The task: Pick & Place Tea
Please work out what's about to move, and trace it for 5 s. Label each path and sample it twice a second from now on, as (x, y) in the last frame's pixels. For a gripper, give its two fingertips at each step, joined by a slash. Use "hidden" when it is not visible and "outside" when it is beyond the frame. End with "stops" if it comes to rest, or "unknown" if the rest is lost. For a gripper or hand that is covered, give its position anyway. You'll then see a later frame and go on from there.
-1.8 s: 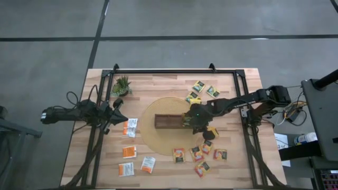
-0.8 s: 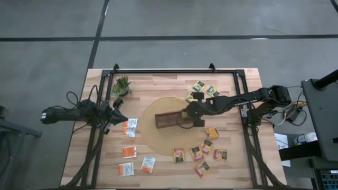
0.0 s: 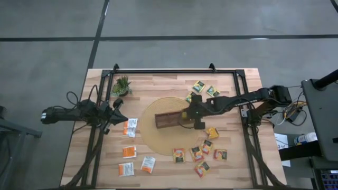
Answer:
robot's right gripper: (189, 113)/(189, 113) (190, 115)/(190, 115) (190, 117)/(190, 117) (191, 120)/(191, 120) (189, 118)/(189, 118) (191, 119)/(191, 119) (191, 120)/(191, 120) (192, 126)/(192, 126) (191, 121)/(191, 121) (192, 125)/(192, 125) (194, 118)/(194, 118)

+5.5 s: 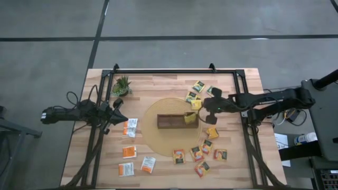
robot's right gripper: (203, 106)/(203, 105) (209, 99)/(209, 99) (210, 103)/(212, 99) (209, 106)/(212, 98) (209, 93)/(214, 87) (210, 87)/(217, 83) (206, 86)/(212, 81) (211, 87)/(217, 84) (207, 92)/(213, 89) (205, 96)/(210, 93) (208, 97)/(210, 95)

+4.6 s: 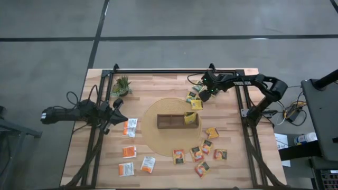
yellow and green tea packet: (213, 92) (213, 92) (212, 92) (204, 99) (200, 106) (196, 110) (193, 113) (190, 116) (190, 118) stops
robot's right gripper: (205, 97)/(210, 93) (209, 96)/(209, 96) (207, 94)/(207, 94) (202, 101)/(202, 101) (203, 112)/(203, 112) (202, 113)/(202, 113) (196, 114)/(196, 114) (194, 117)/(194, 117) (194, 119)/(194, 119) (196, 120)/(194, 119) (198, 119)/(194, 117)

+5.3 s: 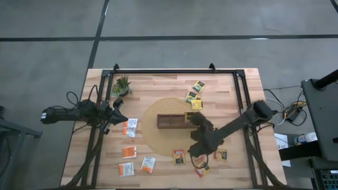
robot's right gripper: (202, 116)/(199, 113) (212, 92)/(217, 87) (228, 79)/(235, 76) (232, 74)/(239, 72) (233, 73)/(240, 72) (238, 72)/(244, 71) (223, 77)/(229, 74) (216, 77)/(221, 74) (207, 81)/(210, 79) (200, 94)/(203, 90) (203, 100)/(205, 97)

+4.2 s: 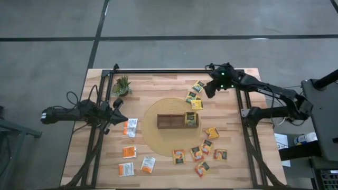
robot's right gripper: (202, 88)/(205, 85) (202, 97)/(204, 93) (203, 101)/(205, 98) (202, 109)/(202, 104) (200, 109)/(201, 104) (199, 109)/(199, 104) (199, 108)/(199, 103) (200, 107)/(200, 106) (206, 101)/(206, 101) (209, 98)/(209, 98) (205, 102)/(205, 102)

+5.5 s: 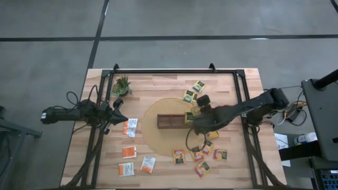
yellow tea packet: (196, 110) (194, 113) (193, 116) (193, 117) (192, 118) stops
robot's right gripper: (203, 109)/(203, 109) (198, 111)/(198, 111) (196, 116)/(196, 116) (195, 116)/(195, 116) (197, 118)/(196, 117) (199, 118)/(194, 115) (198, 124)/(197, 117) (193, 124)/(194, 117) (196, 120)/(198, 115) stops

